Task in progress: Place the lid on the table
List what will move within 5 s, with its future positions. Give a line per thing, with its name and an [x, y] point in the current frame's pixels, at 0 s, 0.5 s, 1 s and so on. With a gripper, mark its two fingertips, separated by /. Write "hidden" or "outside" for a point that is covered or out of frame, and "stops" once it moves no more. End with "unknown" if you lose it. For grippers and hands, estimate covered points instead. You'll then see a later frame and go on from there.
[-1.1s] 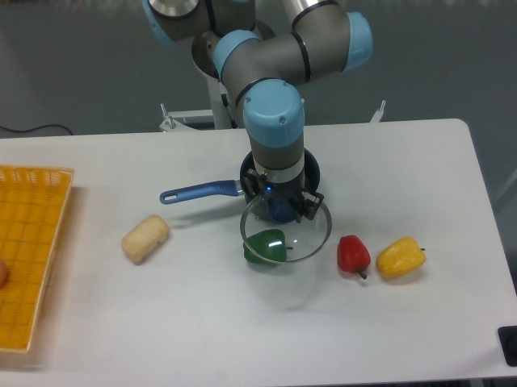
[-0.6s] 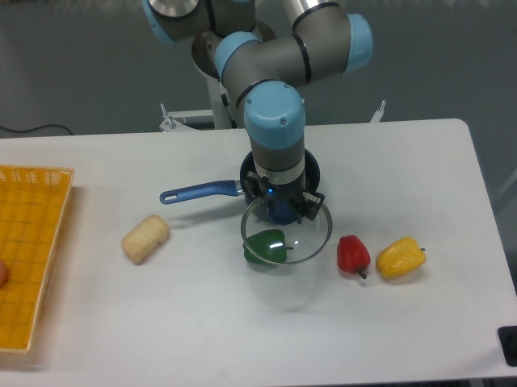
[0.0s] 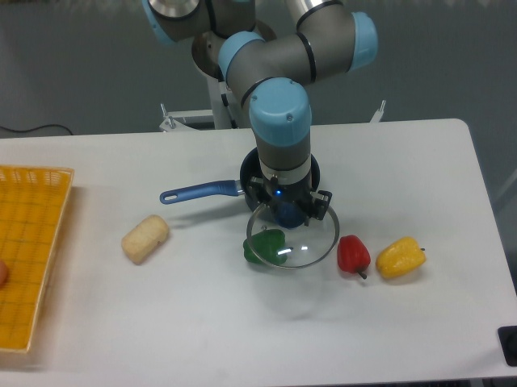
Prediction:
glass lid with blue knob: [292, 234] [298, 251] [304, 269] [310, 287] [315, 300] [315, 307] [312, 308] [309, 309] [306, 310] stops
gripper: [304, 220]/[280, 213] [309, 237]/[283, 234] [314, 252]/[289, 251] [319, 270]/[294, 272] [324, 282]/[300, 284] [323, 288]/[300, 291] [321, 290]/[298, 293] [317, 292]/[294, 294] [315, 293]/[292, 295] [317, 294]/[290, 297] [320, 295]/[289, 298]

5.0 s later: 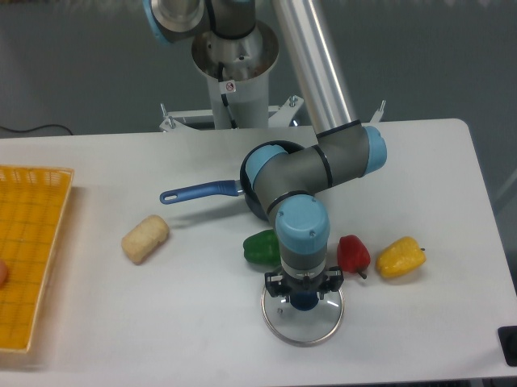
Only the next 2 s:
gripper: [320, 295]/[289, 298] [327, 294]/[284, 297] [332, 282]/[286, 277] [323, 273]/[279, 259] [327, 233]/[292, 205]

